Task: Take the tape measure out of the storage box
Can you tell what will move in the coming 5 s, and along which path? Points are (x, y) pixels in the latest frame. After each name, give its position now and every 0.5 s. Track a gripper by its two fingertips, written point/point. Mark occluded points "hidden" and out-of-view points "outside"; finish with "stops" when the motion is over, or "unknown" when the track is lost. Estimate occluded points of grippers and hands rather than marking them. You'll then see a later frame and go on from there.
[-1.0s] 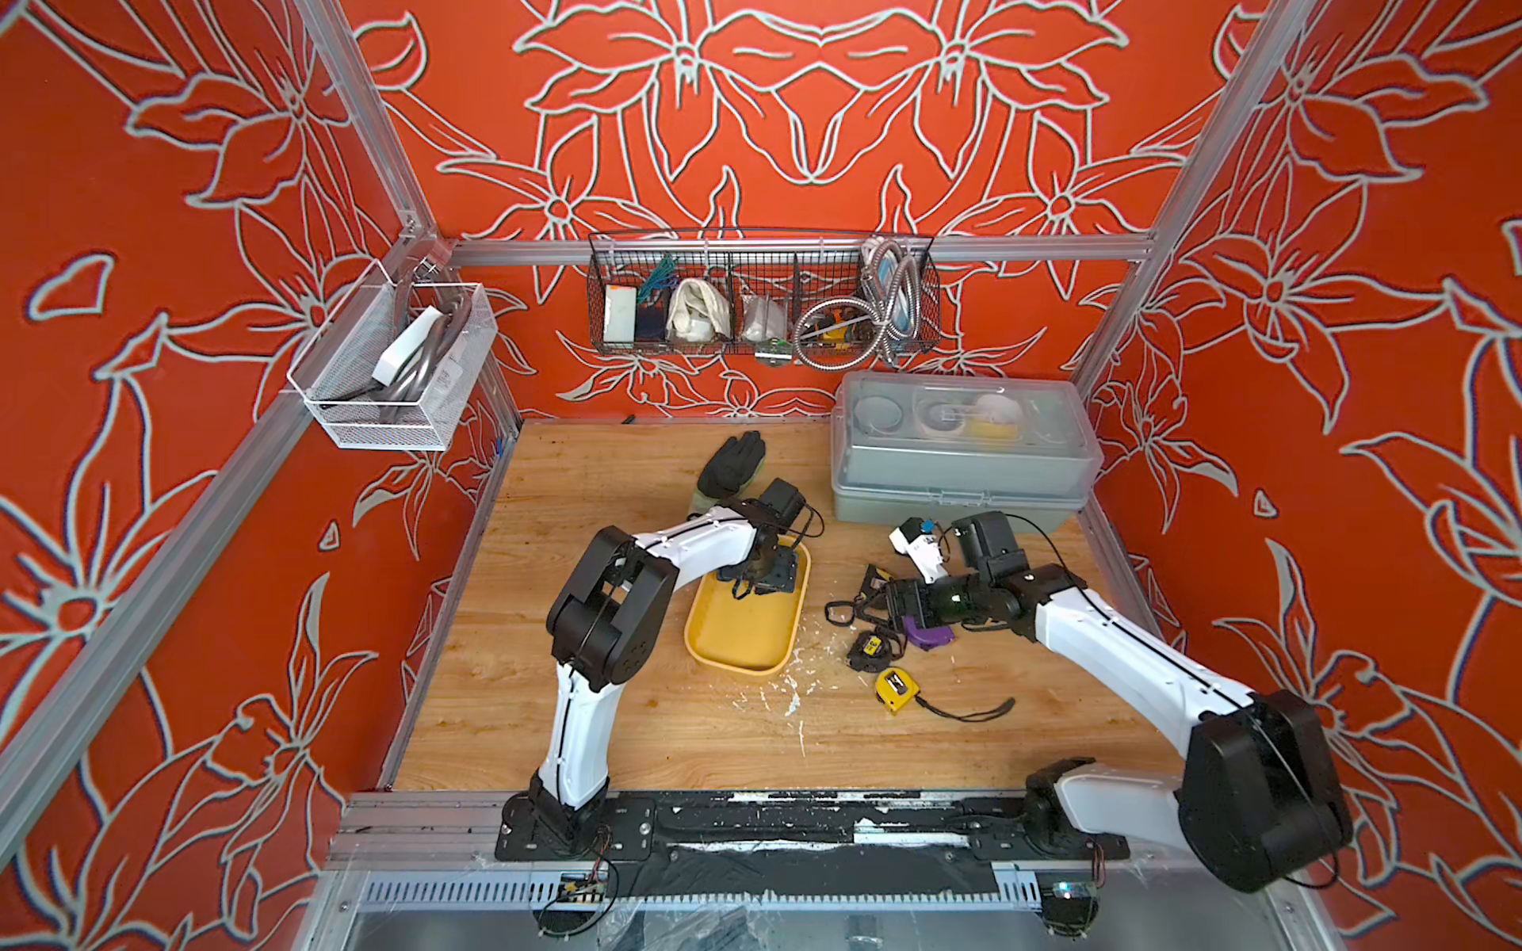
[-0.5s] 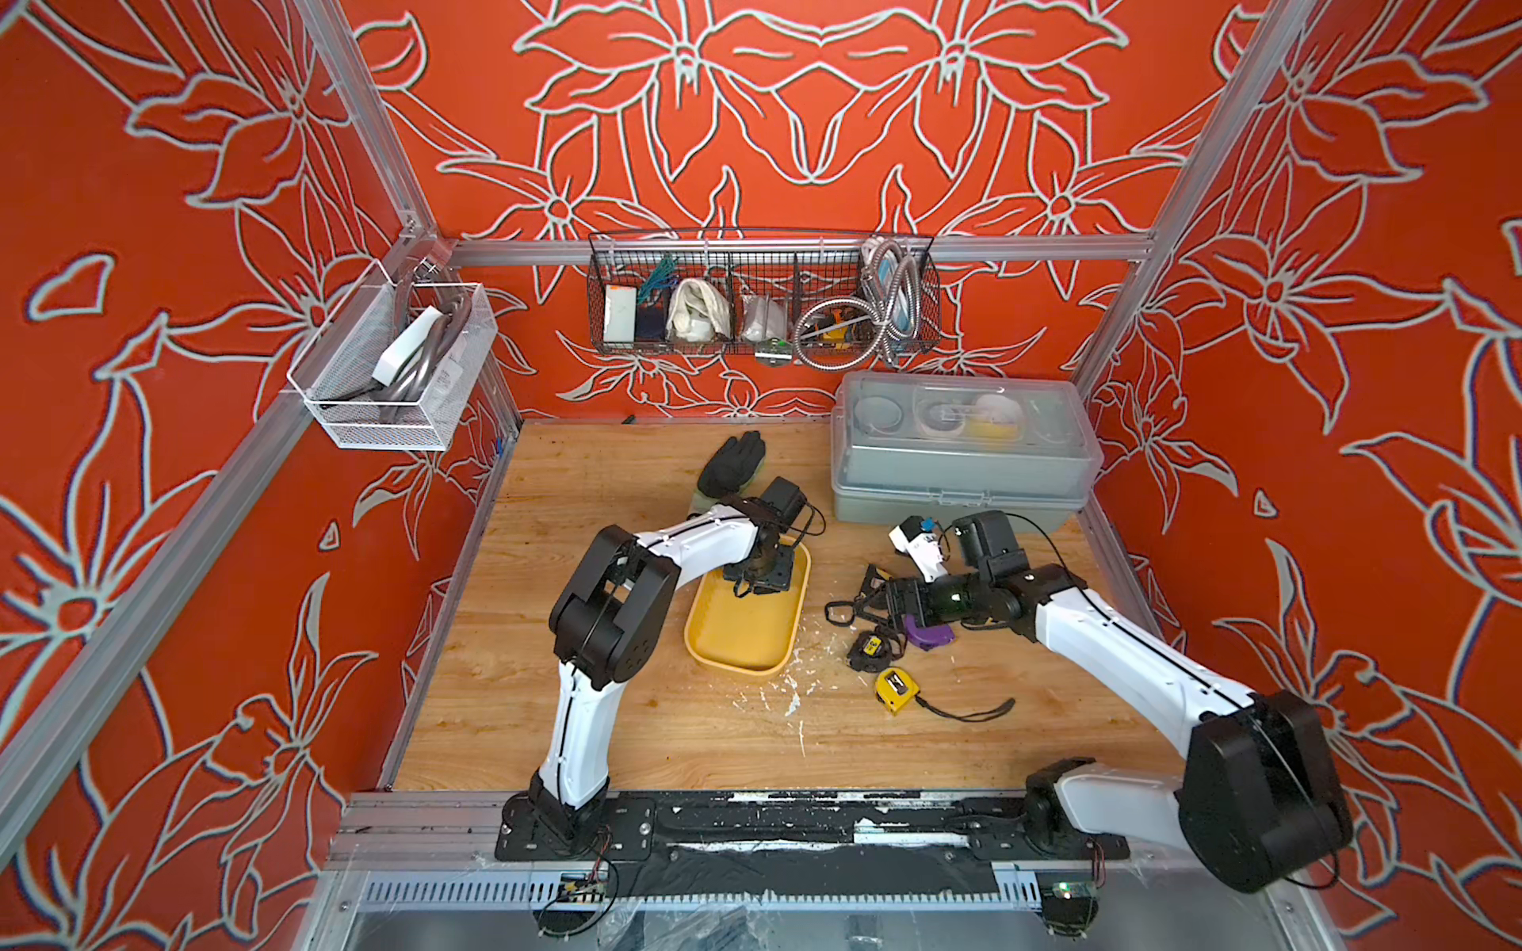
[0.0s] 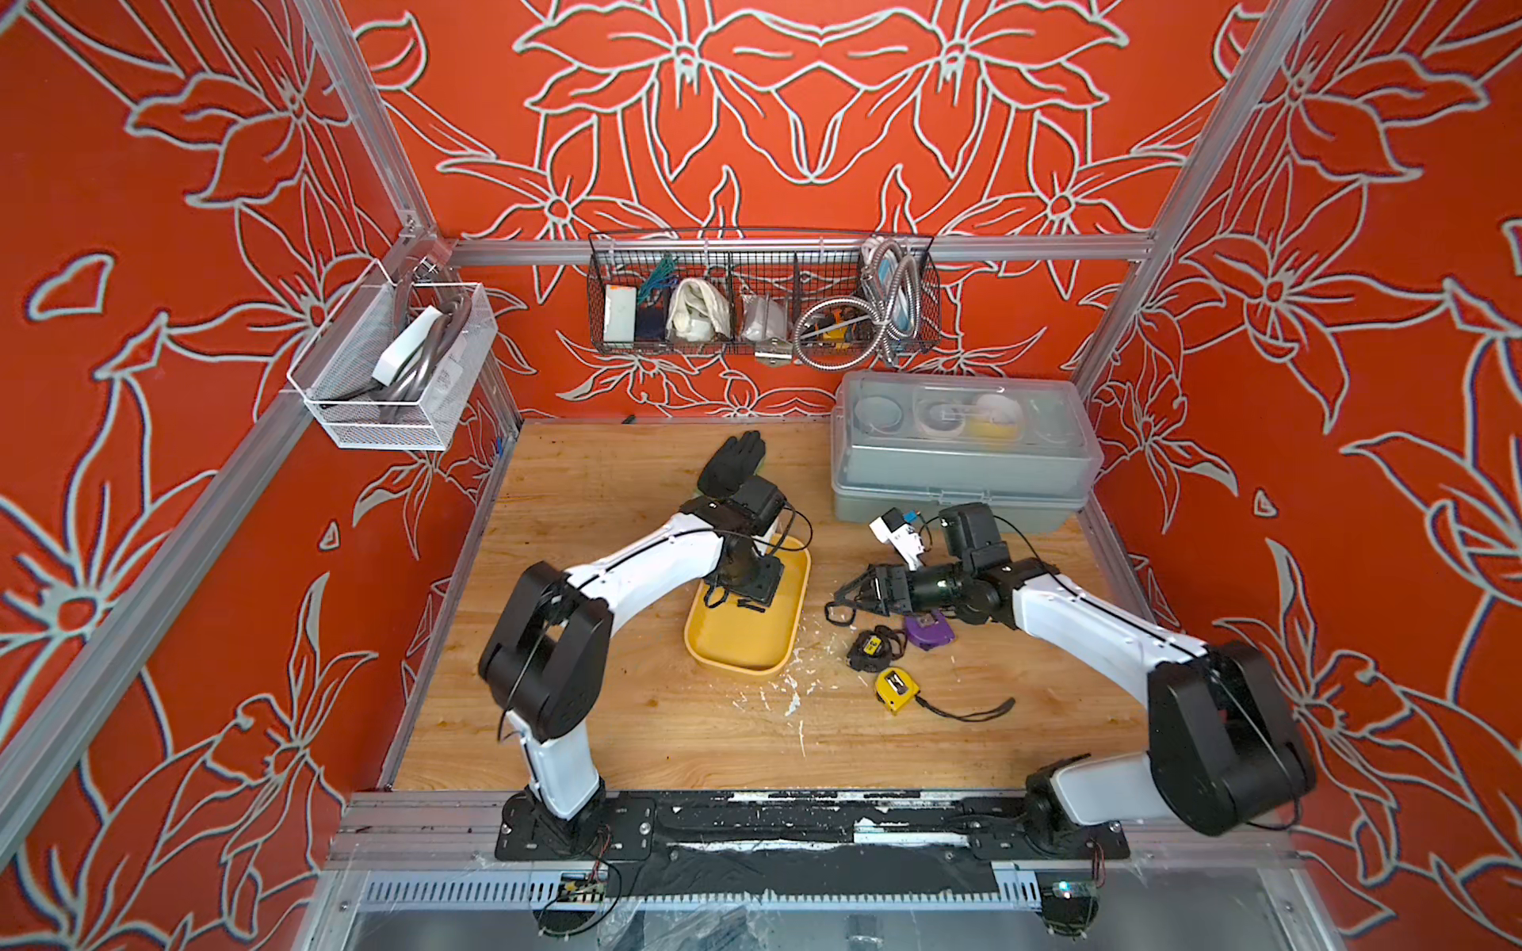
yellow storage box: (747, 604) (747, 604) (747, 604) (747, 604) (747, 604) (747, 604) (747, 604) (747, 604) (748, 602) (775, 593) (787, 588)
yellow and black tape measure: (754, 587) hidden (813, 585) (815, 584) (835, 578) (936, 590) (963, 644) (962, 662) stops
robot's left gripper: (736, 582)/(771, 594) (761, 592)/(792, 615) (778, 593)/(808, 621) (782, 588)/(814, 620) (768, 560)/(818, 601) (684, 548)/(742, 566) (670, 579)/(727, 592) (670, 592)/(727, 599) (678, 630)/(736, 620) (723, 633)/(779, 613) (696, 567)/(758, 563)
robot's right gripper: (838, 598)/(861, 600) (812, 574)/(824, 579) (791, 596)/(798, 601) (788, 599)/(790, 602) (803, 587)/(805, 591) (930, 591)/(936, 601) (957, 647)/(965, 660) (969, 624)/(1008, 664) (991, 549)/(1031, 585) (1002, 512)/(1044, 545) (1022, 554)/(1078, 584)

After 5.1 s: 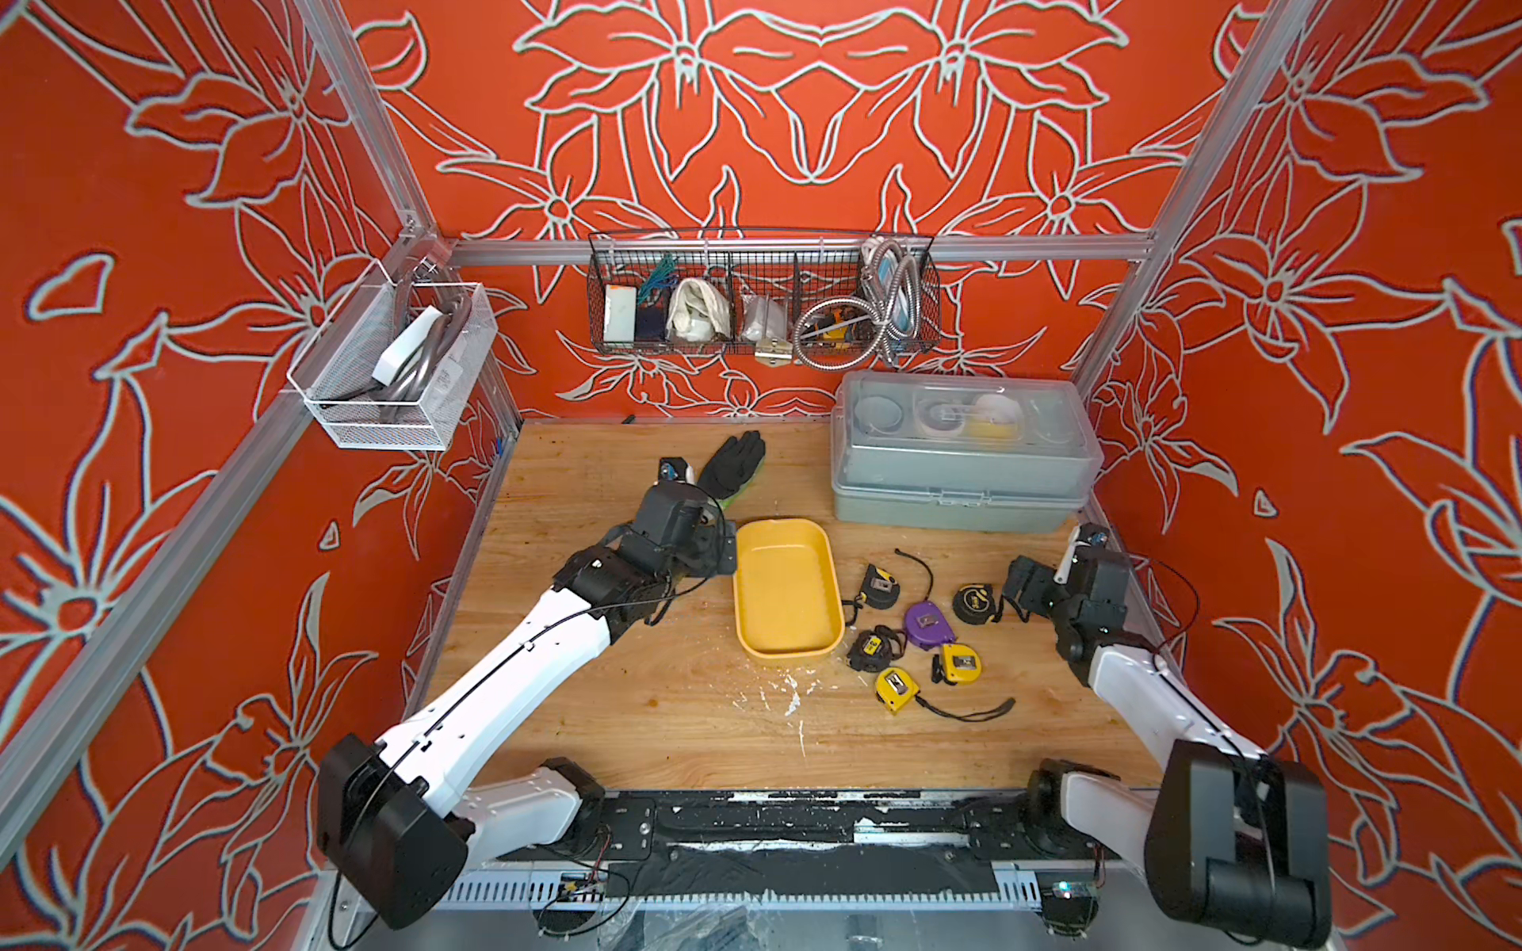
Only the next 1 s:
robot's left gripper: (664, 533)/(728, 533) (566, 573)/(626, 565) (591, 573)/(647, 570)
robot's right gripper: (1016, 565)/(1076, 588) (967, 570)/(1027, 570) (971, 559)/(1032, 560)

